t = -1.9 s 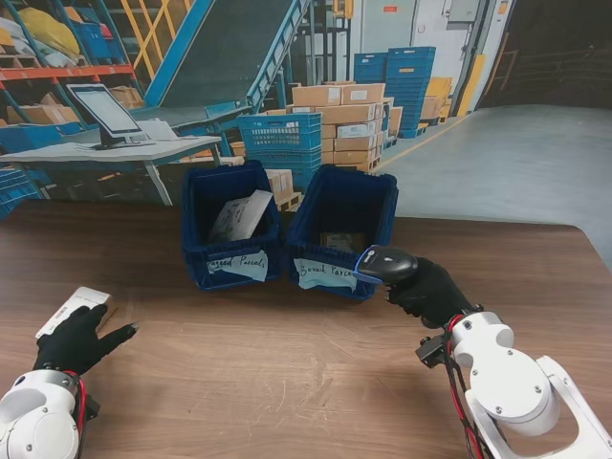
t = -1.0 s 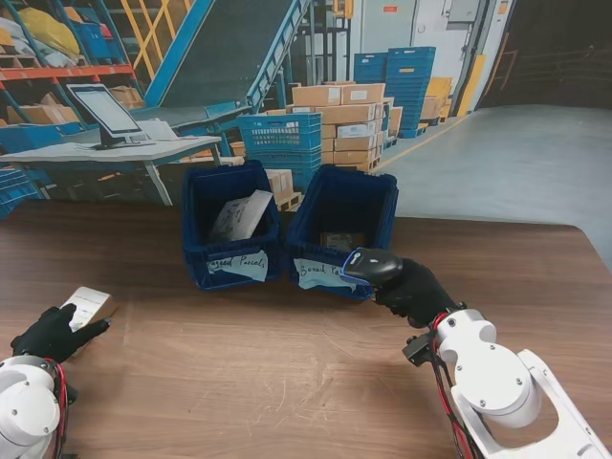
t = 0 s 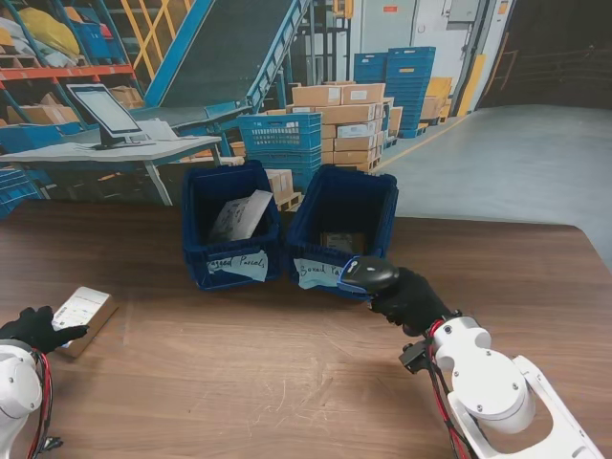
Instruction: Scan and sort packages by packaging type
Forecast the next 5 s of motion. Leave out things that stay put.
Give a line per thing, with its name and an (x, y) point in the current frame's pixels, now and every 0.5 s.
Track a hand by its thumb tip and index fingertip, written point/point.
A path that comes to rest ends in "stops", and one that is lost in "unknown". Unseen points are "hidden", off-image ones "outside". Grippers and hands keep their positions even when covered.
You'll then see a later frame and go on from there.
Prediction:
small cardboard box with white label: (77, 321) (77, 321) (77, 320) (76, 317) (76, 317) (76, 315) (76, 315) (85, 309) (102, 302) (152, 299) (220, 294)
black and blue barcode scanner: (381, 292) (379, 291) (379, 291) (378, 291) (376, 292) (377, 291) (378, 290) (380, 288) (381, 286) (381, 284) (390, 280)
left hand: (87, 329)/(48, 308) (89, 334)/(48, 311) (86, 331)/(43, 309) (84, 328)/(43, 305) (89, 335)/(52, 308) (87, 334)/(52, 301) (91, 337)/(52, 299) (101, 331)/(55, 296) (117, 325)/(67, 293) (160, 330)/(121, 287) (221, 327)/(197, 274)
right hand: (370, 302)/(377, 288) (369, 301)/(375, 287) (369, 300)/(375, 287) (368, 301)/(374, 287) (365, 302)/(372, 288) (366, 301)/(373, 287) (367, 301)/(375, 286) (368, 299)/(376, 284) (369, 296)/(377, 282) (370, 295)/(377, 281) (379, 290)/(386, 276)

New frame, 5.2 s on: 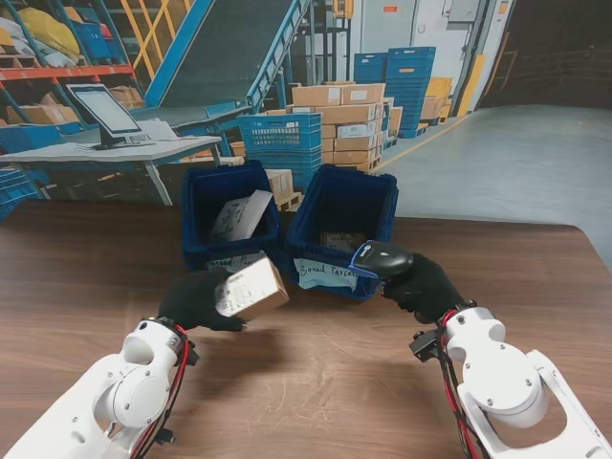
small cardboard box with white label: (244, 292) (269, 314) (286, 333) (292, 344) (297, 345) (302, 350) stops
black and blue barcode scanner: (393, 278) (396, 280) (397, 282) (400, 283) (404, 284) (408, 283) (408, 283) (403, 287) (379, 299) (353, 314) (338, 330)
left hand: (243, 326)/(224, 270) (261, 344)/(258, 285) (270, 359)/(279, 300) (273, 367)/(288, 311) (278, 365)/(292, 312) (284, 368)/(299, 318) (290, 365)/(304, 314) (293, 360)/(303, 306) (281, 348)/(284, 294) (267, 341)/(265, 288) (265, 345)/(266, 292)
right hand: (382, 288)/(389, 274) (385, 290)/(392, 276) (386, 293)/(393, 278) (389, 295)/(396, 280) (392, 296)/(400, 281) (395, 294)/(404, 280) (396, 294)/(404, 280) (393, 299)/(399, 284) (373, 312)/(374, 297) (350, 328)/(349, 313) (335, 345)/(334, 330)

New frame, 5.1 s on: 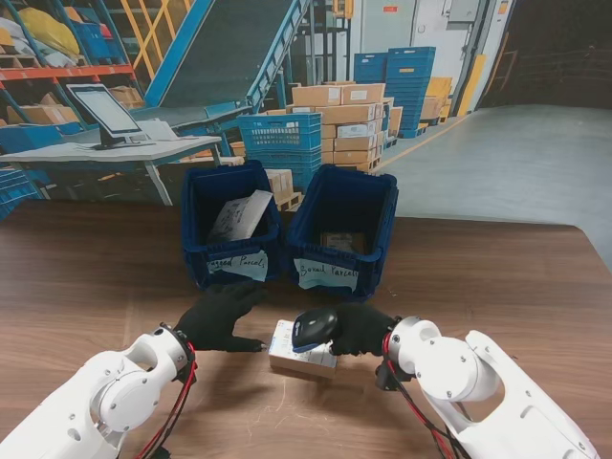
black and blue barcode scanner: (335, 334) (323, 341) (322, 340) (321, 334) (329, 325) (355, 309) (381, 304) (402, 304) (410, 306) stops
left hand: (265, 346)/(266, 294) (264, 348)/(263, 296) (260, 350)/(261, 299) (261, 353)/(262, 304) (267, 354)/(270, 306) (278, 358)/(287, 308) (288, 358)/(298, 299) (296, 354)/(307, 292) (303, 358)/(317, 299) (305, 369)/(321, 309) (304, 367)/(320, 309)
right hand: (332, 349)/(331, 334) (322, 359)/(319, 342) (320, 356)/(319, 341) (319, 350)/(318, 335) (328, 340)/(325, 326) (354, 322)/(352, 309) (378, 318)/(376, 302) (398, 317)/(397, 302) (405, 319)/(405, 303) stops

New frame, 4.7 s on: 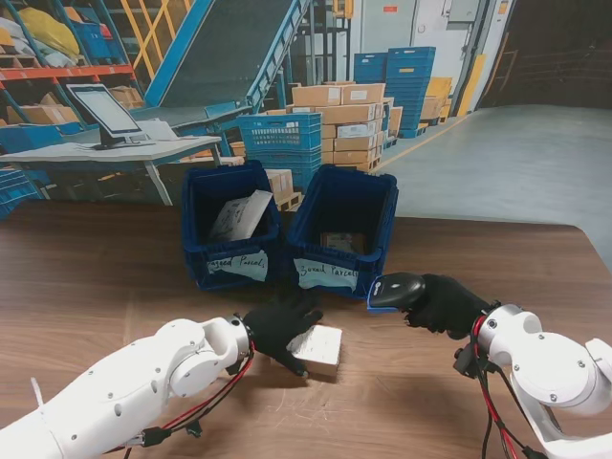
small cardboard box with white label: (306, 347) (308, 339) (308, 331) (307, 322) (307, 295) (315, 254) (323, 229) (330, 209) (331, 204) (332, 205) (337, 207)
left hand: (306, 374)/(321, 314) (304, 363)/(319, 306) (306, 357)/(318, 300) (304, 349)/(315, 291) (303, 324)/(313, 264) (310, 284)/(316, 222) (324, 256)/(323, 198) (334, 234)/(331, 180) (335, 228)/(331, 176) (337, 226)/(334, 176) (342, 226)/(340, 178)

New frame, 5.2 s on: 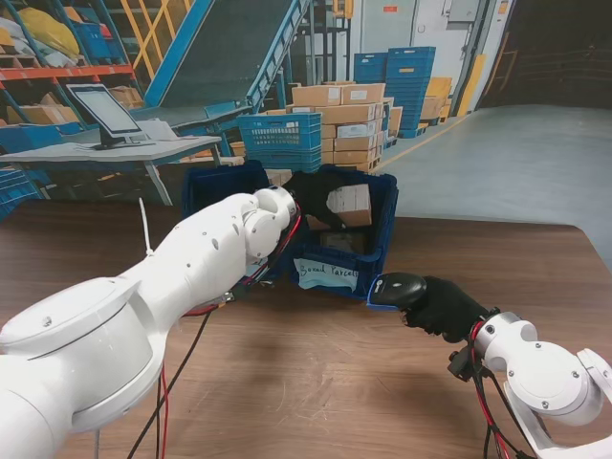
small cardboard box with white label: (338, 208) (339, 226) (339, 238) stops
black and blue barcode scanner: (411, 307) (411, 307) (414, 305) (419, 299) (422, 293) (422, 295) (423, 295) (423, 291) (427, 288) (436, 294) (441, 300)
left hand: (343, 226)/(342, 179) (346, 221)/(345, 174) (348, 212)/(347, 170) (339, 212)/(335, 179) (320, 241)/(313, 208) (309, 270)/(303, 237) (297, 287)/(294, 254) (288, 296)/(283, 263) (284, 298)/(279, 266) stops
right hand: (404, 319)/(406, 304) (405, 319)/(406, 304) (408, 318)/(409, 302) (413, 311)/(415, 295) (415, 305)/(417, 290) (418, 307)/(418, 292) (419, 307)/(419, 292) (418, 300)/(418, 286) (422, 297)/(421, 282) (433, 304)/(430, 288) (438, 309)/(435, 294)

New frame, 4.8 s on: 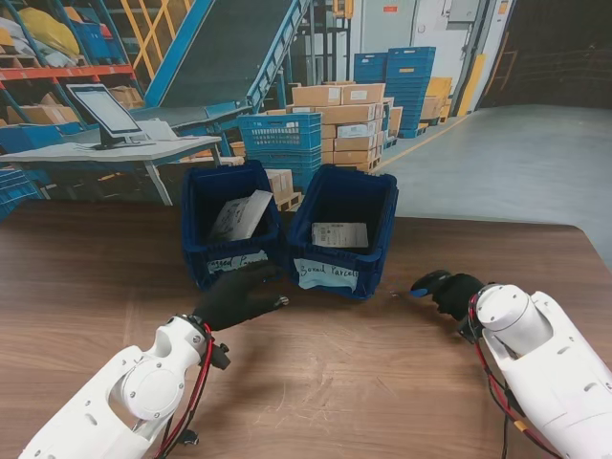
right hand: (439, 309)/(435, 293) (437, 310)/(433, 295) (435, 307)/(433, 291) (437, 299)/(439, 282) (446, 292)/(453, 278) (452, 275)/(464, 264) (443, 270)/(453, 255) (418, 282)/(425, 260) (387, 305)/(390, 275) (381, 313)/(382, 282) (378, 316)/(380, 286)

